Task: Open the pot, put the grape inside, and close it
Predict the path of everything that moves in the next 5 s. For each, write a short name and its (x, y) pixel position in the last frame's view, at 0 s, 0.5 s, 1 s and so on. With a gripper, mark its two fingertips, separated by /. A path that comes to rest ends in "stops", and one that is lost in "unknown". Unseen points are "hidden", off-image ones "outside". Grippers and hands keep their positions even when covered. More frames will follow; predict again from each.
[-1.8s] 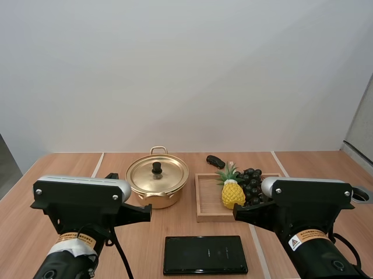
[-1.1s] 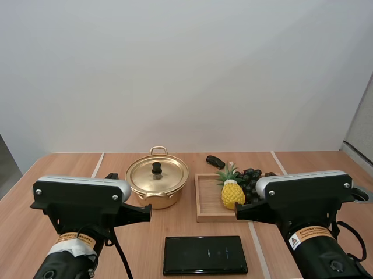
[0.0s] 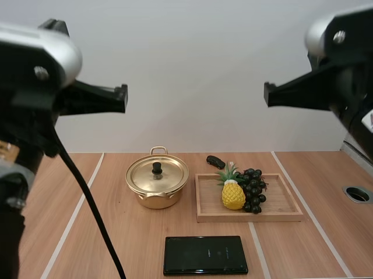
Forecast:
robot's left gripper: (61, 33)/(61, 33) outside (110, 42)/(110, 42) (124, 96)/(124, 96) (119, 97)/(130, 98) (109, 97)/(141, 101) (127, 123)/(155, 129) (137, 141)/(162, 147) (141, 150)/(163, 157) (146, 157)/(167, 163) (147, 161)/(167, 167)
robot's right gripper: (316, 51)/(316, 51) (296, 53)/(296, 53) (275, 81)/(275, 81) (261, 109)/(261, 109) (256, 125)/(273, 126) (249, 125)/(282, 125) stops

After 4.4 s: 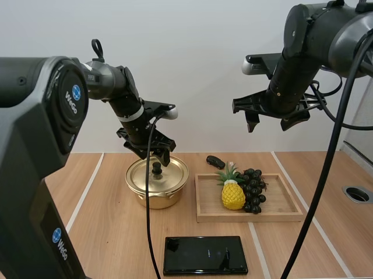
gold pot lid with black knob: (157, 173) (157, 173) (157, 173) (155, 156) (150, 114) (136, 27) hidden hidden hidden hidden hidden
robot's left gripper: (146, 155)/(167, 161) (147, 162)/(168, 168) (154, 163)/(162, 165) (154, 150)/(162, 152) (150, 108)/(159, 110) (130, 6)/(144, 9) outside outside outside outside outside
robot's right gripper: (250, 125)/(282, 125) (250, 125)/(282, 125) (250, 125)/(282, 125) (250, 125)/(282, 125) (250, 125)/(282, 125) (249, 125)/(282, 125) (246, 137)/(276, 136) (246, 154)/(275, 154) (246, 167)/(274, 170) (242, 178)/(269, 180) (241, 185)/(267, 188)

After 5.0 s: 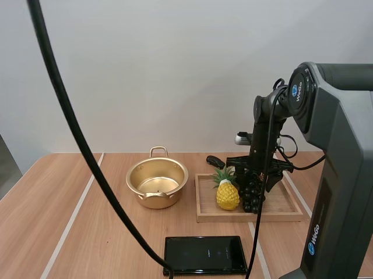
bunch of dark grapes: (251, 189) (249, 188) (245, 163) (248, 124) (242, 88) (199, 73) (155, 112) (148, 142) (151, 166) (156, 175) (160, 181)
robot's right gripper: (241, 185)/(267, 188) (250, 179)/(259, 180) (251, 154)/(258, 155) (255, 116)/(262, 117) (255, 72)/(263, 72) (208, 56)/(215, 56) (153, 102)/(158, 99) (153, 128)/(158, 125) (154, 152)/(158, 149) (164, 166)/(168, 163) (166, 176)/(170, 173)

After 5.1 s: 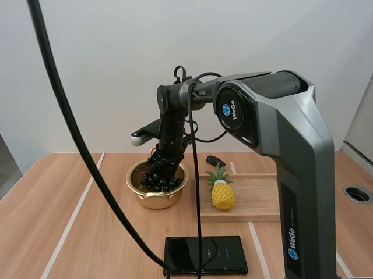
gold pot lid with black knob: hidden hidden hidden hidden hidden hidden hidden hidden (110, 2) (124, 42) (141, 95)
robot's left gripper: outside outside outside outside outside outside outside outside outside (124, 26)/(138, 29) (135, 77)/(147, 80)
robot's right gripper: (165, 177)/(169, 173) (166, 180)/(170, 177) (166, 181)/(170, 178) (157, 187)/(176, 177) (155, 170)/(175, 160) (146, 102)/(170, 92) (202, 30)/(232, 29) outside/(277, 3) outside outside outside

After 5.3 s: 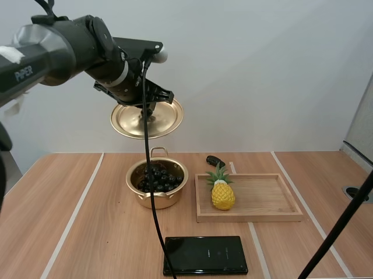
gold pot lid with black knob: (147, 117) (149, 136) (152, 155) (154, 162) (156, 169) (156, 172) stops
robot's left gripper: (142, 101)/(153, 103) (147, 132)/(157, 133) (149, 143)/(158, 145) (152, 151)/(161, 153) (153, 161)/(162, 162) (152, 161)/(160, 163) (151, 164)/(160, 166) (152, 166)/(161, 168) (152, 166)/(161, 168) (146, 168)/(168, 174) (145, 142)/(168, 149)

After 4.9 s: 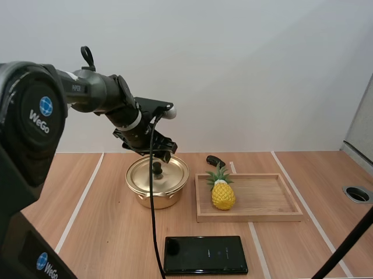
robot's left gripper: (145, 153)/(168, 159) (143, 77)/(159, 82) outside outside outside outside outside outside outside (77, 129)/(77, 129) (82, 143)/(82, 143)
robot's right gripper: outside outside outside outside outside outside outside (353, 36)/(353, 36) (353, 46)/(353, 46) (295, 144)/(295, 144) (290, 147)/(290, 147)

